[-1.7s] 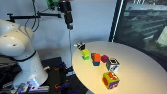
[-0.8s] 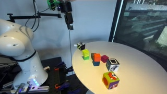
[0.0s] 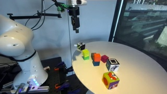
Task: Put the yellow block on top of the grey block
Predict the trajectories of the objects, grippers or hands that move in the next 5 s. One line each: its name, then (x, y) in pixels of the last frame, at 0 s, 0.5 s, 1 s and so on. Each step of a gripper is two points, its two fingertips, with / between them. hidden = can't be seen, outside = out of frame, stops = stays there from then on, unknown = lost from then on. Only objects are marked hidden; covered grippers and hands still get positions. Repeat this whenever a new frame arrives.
gripper: (77, 33)/(74, 31) (82, 38)/(79, 35) (84, 44)/(82, 40) (86, 48)/(84, 44) (86, 50)/(84, 46) (86, 50)/(84, 46) (87, 52)/(84, 47) (87, 53)/(84, 49) (86, 55)/(84, 51) (87, 54)/(85, 52) (89, 52)/(88, 50)

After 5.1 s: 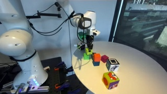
yellow block: (89, 51) (91, 51) (93, 52) stops
gripper: (89, 52)/(88, 50) (92, 52)/(91, 50) (94, 53)/(93, 50) (94, 53)/(94, 51) (94, 53)/(93, 51) (94, 54)/(92, 49) (93, 51)/(91, 47) (89, 49)/(86, 46) (86, 46)/(83, 43) (82, 43)/(79, 39) (80, 38)/(77, 35)

